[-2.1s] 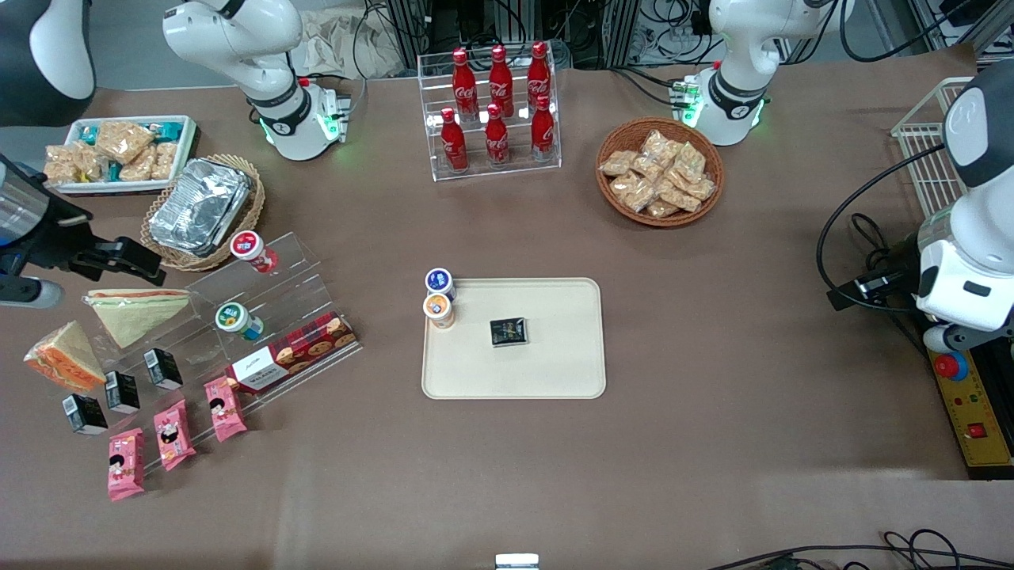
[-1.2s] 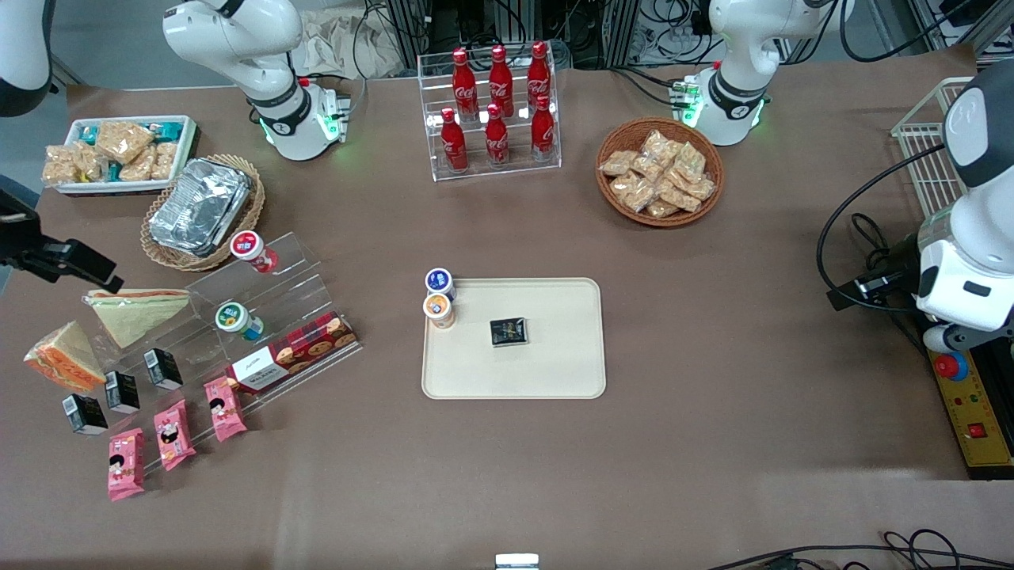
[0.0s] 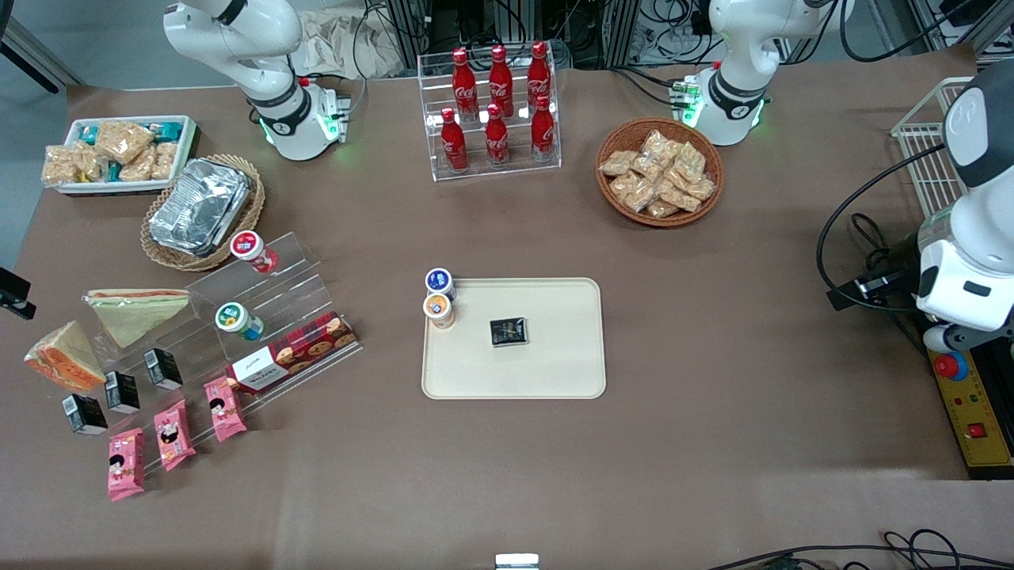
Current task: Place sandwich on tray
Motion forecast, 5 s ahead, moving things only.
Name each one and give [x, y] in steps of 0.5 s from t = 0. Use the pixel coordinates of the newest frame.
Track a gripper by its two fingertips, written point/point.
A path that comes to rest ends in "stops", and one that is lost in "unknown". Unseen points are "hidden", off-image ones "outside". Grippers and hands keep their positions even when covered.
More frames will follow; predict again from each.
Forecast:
triangular sandwich with orange filling: [65, 358] [65, 358] [65, 358] [65, 358] [65, 358] [65, 358] [65, 358] [64, 359] [57, 363] [24, 369] [58, 341]
gripper: outside/[32, 314] outside/[25, 326] outside/[34, 332] outside/[47, 344] [14, 376]/[63, 348] [25, 375]/[72, 348] [25, 376]/[71, 350] [37, 377]/[78, 354] [44, 377]/[69, 363] outside/[15, 371] [35, 348]/[49, 346]

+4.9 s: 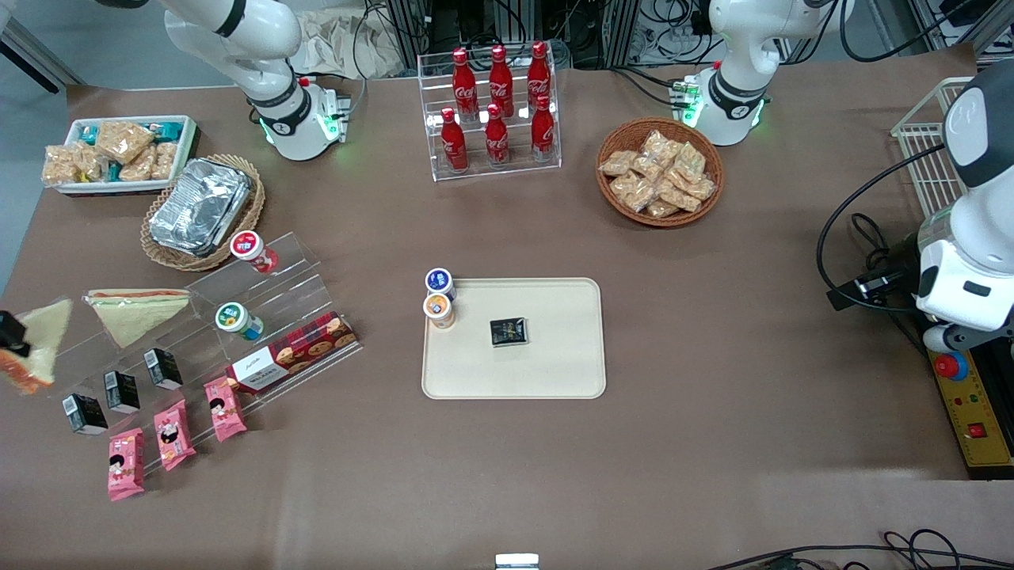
triangular sandwich with orange filling: [32, 345] [198, 316] [341, 308] [427, 346] [473, 379] [502, 379] stops
gripper: [12, 355]/[30, 351] [176, 327]/[188, 331] [320, 308]/[326, 316] [413, 345]/[415, 355] [460, 381]/[460, 390] [485, 374]/[484, 383] [496, 365]/[496, 373] [493, 363]/[491, 377] [496, 352]/[492, 391] [481, 352]/[482, 395] [371, 342]/[395, 382]

